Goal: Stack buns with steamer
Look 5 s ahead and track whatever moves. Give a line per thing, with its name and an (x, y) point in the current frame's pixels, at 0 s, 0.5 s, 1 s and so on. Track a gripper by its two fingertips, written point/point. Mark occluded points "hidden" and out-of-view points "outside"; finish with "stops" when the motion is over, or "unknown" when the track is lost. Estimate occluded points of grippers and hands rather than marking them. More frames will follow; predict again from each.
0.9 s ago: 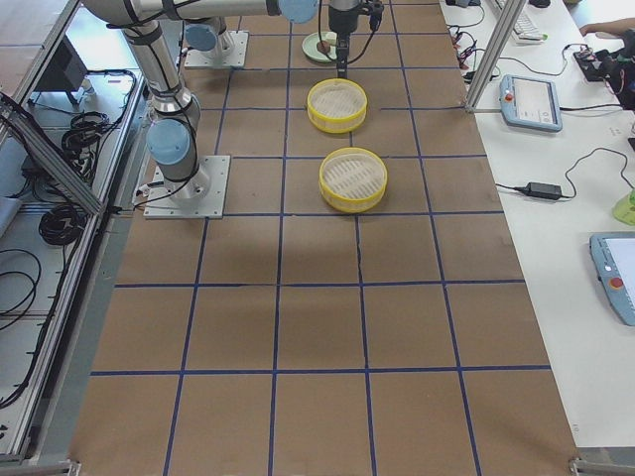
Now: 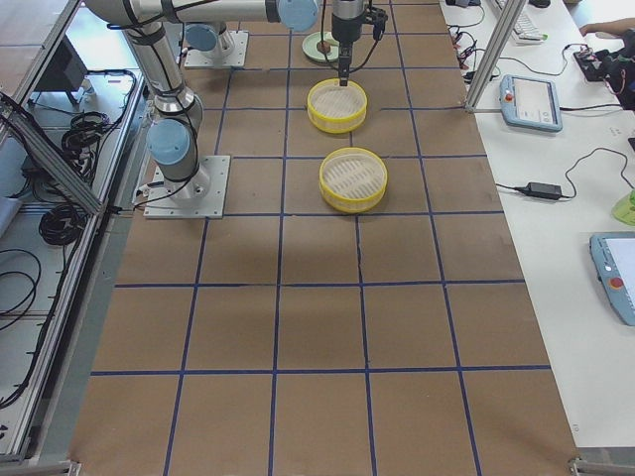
yellow steamer tray: (353, 179) (353, 179) (353, 179) (353, 179) (353, 179) (353, 179) (354, 175) (354, 167) (354, 144) (354, 126) (353, 116)
white bun: (333, 39) (333, 39) (333, 39) (333, 39) (333, 39) (333, 39) (340, 49) (347, 59) hidden hidden hidden
right gripper: (343, 86)/(343, 81) (347, 134)/(348, 128) (350, 182)/(352, 175) (353, 199)/(354, 192) (355, 204)/(356, 197) (357, 209)/(357, 203) (359, 203)/(359, 198) (360, 193)/(360, 189) (359, 167)/(359, 163) (357, 148)/(357, 144) (355, 137)/(355, 133)
left gripper: (335, 24)/(335, 20) (335, 24)/(335, 20) (335, 24)/(335, 20) (335, 28)/(335, 24) (335, 33)/(335, 29) (334, 39)/(334, 35) (340, 49)/(340, 45) (346, 59)/(346, 55) (344, 66)/(344, 61) (345, 67)/(345, 62) (348, 60)/(348, 55)

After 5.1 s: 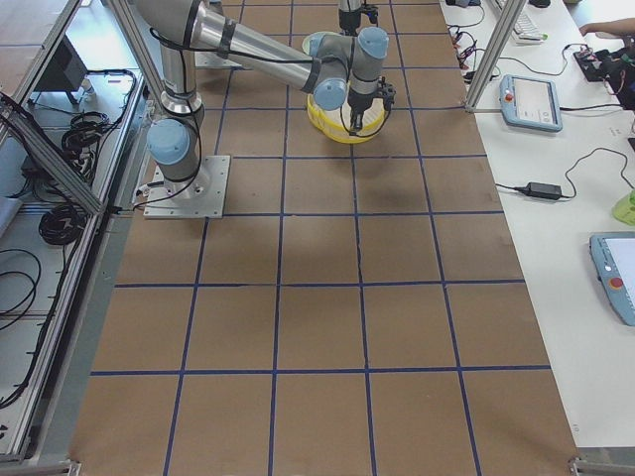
yellow steamer tray: (352, 113) (347, 101) (343, 95) (338, 93) stops
right gripper: (354, 134)/(354, 130) (349, 121)/(349, 117) (344, 114)/(344, 110) (341, 111)/(341, 107) (343, 106)/(343, 102) (346, 101)/(346, 96) (344, 93)/(344, 88) (339, 85)/(339, 80) (334, 76)/(334, 72) stops
left gripper: (349, 58)/(349, 53) (343, 46)/(343, 42) (336, 43)/(336, 39) (329, 44)/(329, 40) (334, 48)/(334, 44) (341, 53)/(341, 49) (346, 56)/(346, 52) (349, 59)/(349, 55) (352, 63)/(352, 58) (351, 57)/(351, 52) (347, 47)/(347, 43)

